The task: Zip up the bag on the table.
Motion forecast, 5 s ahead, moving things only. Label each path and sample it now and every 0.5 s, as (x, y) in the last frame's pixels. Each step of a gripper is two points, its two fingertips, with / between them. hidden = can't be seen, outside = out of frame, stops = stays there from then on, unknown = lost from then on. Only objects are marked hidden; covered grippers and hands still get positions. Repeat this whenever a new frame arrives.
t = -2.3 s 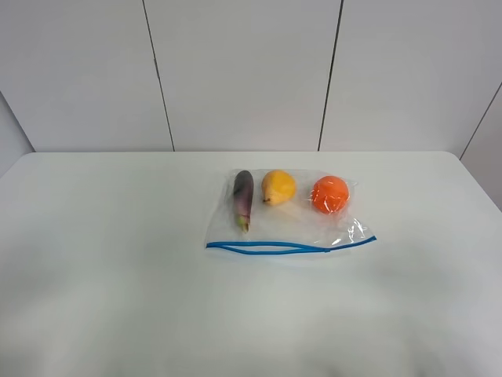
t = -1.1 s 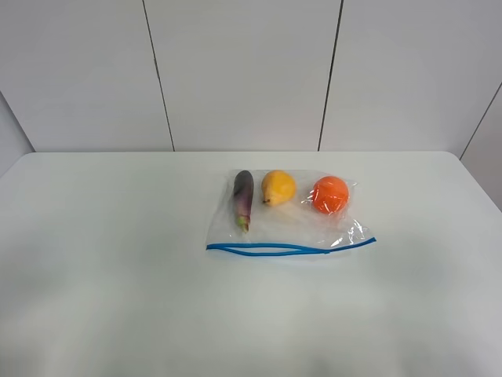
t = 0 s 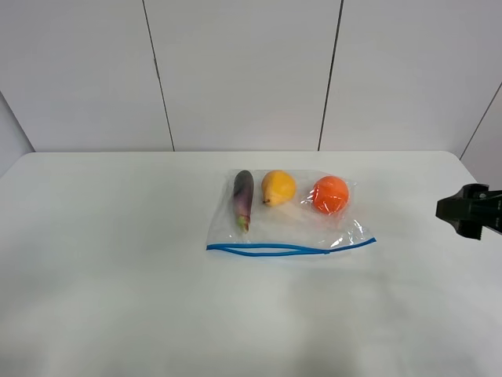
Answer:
right gripper: (460, 233)/(500, 259) (424, 229)/(469, 256) (389, 225)/(437, 252) (371, 228)/(414, 252) (363, 236)/(399, 254) (356, 243)/(384, 257) (351, 234)/(377, 248) (351, 234)/(367, 243) (353, 238)/(359, 243) (354, 228)/(358, 232) (355, 214)/(359, 217)

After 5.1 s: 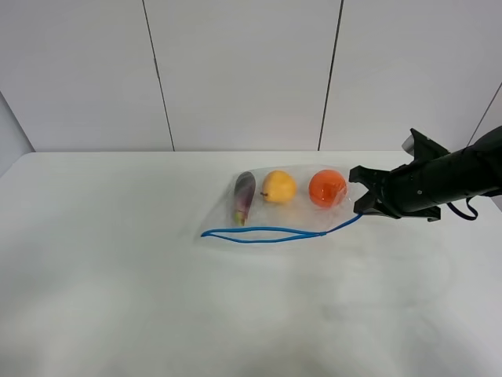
left gripper: outside outside outside outside outside (88, 149)/(33, 122) (146, 149)/(97, 108) (232, 182)/(191, 145) (292, 230)/(271, 200) (336, 250)/(318, 219) (356, 258)/(330, 221)
right gripper: (355, 210)/(359, 214) (357, 205)/(361, 208) (358, 201)/(362, 204) stops

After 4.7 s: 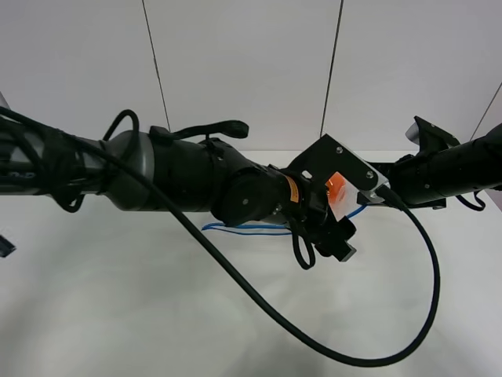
clear zip bag with blue zipper: (285, 200) (285, 200) (285, 201) (285, 203) (285, 204) (285, 206) (286, 207) (286, 205) (288, 199) (290, 193) (291, 189)
purple eggplant: hidden hidden hidden hidden hidden (249, 198) (249, 198) (249, 198) (251, 194) (254, 190) (255, 185)
left gripper: (351, 252)/(329, 219) (358, 261)/(331, 222) (346, 257)/(329, 224) (338, 248)/(327, 227) (329, 239)/(326, 231) (327, 237)/(326, 233) (323, 238)/(321, 234) (305, 238)/(304, 234) (267, 230)/(266, 226) (231, 220)/(230, 216) (217, 210)/(217, 206)

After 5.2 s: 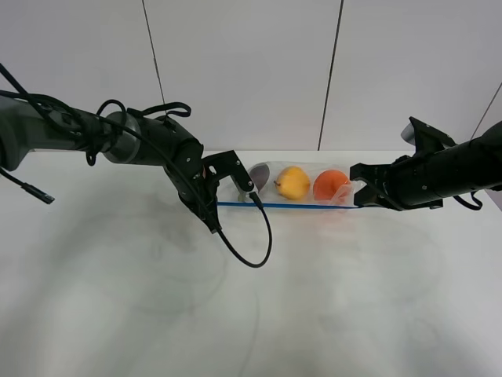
clear zip bag with blue zipper: (292, 188) (292, 190) (292, 192) (293, 193) (293, 193) (293, 193) (293, 194) (294, 198) stops
left gripper: (212, 206)/(212, 202) (185, 202)/(175, 197) (159, 198)/(139, 193) (127, 189)/(99, 184) (73, 168)/(41, 163) (26, 175)/(4, 171) outside outside outside outside outside
right gripper: (355, 203)/(360, 207) (358, 203)/(362, 207) (360, 203)/(365, 207) (362, 203)/(366, 207) (362, 203)/(366, 207) (362, 203)/(366, 207) (362, 205)/(367, 208) (364, 210)/(369, 213) stops

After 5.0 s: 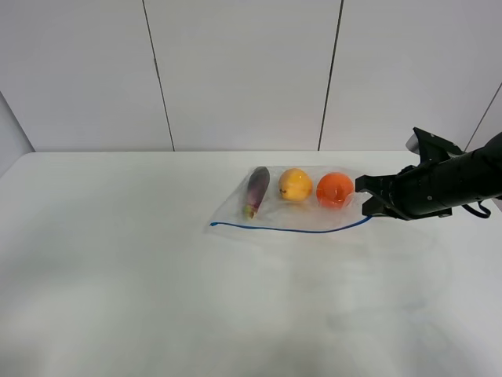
clear zip bag with blue zipper: (294, 200) (294, 200) (294, 200) (294, 200) (295, 199) (302, 215) stops
yellow pear: (296, 185) (296, 185) (296, 185) (296, 185) (296, 185) (296, 190) (295, 199) stops
right gripper: (363, 213)/(368, 216) (364, 212)/(368, 215) (364, 211)/(369, 214) (365, 210)/(369, 214) (362, 209)/(376, 213) (348, 204)/(391, 213) (371, 208)/(420, 205) (390, 209)/(444, 204) (409, 209)/(467, 204) (437, 200)/(489, 196) (460, 187)/(500, 187)

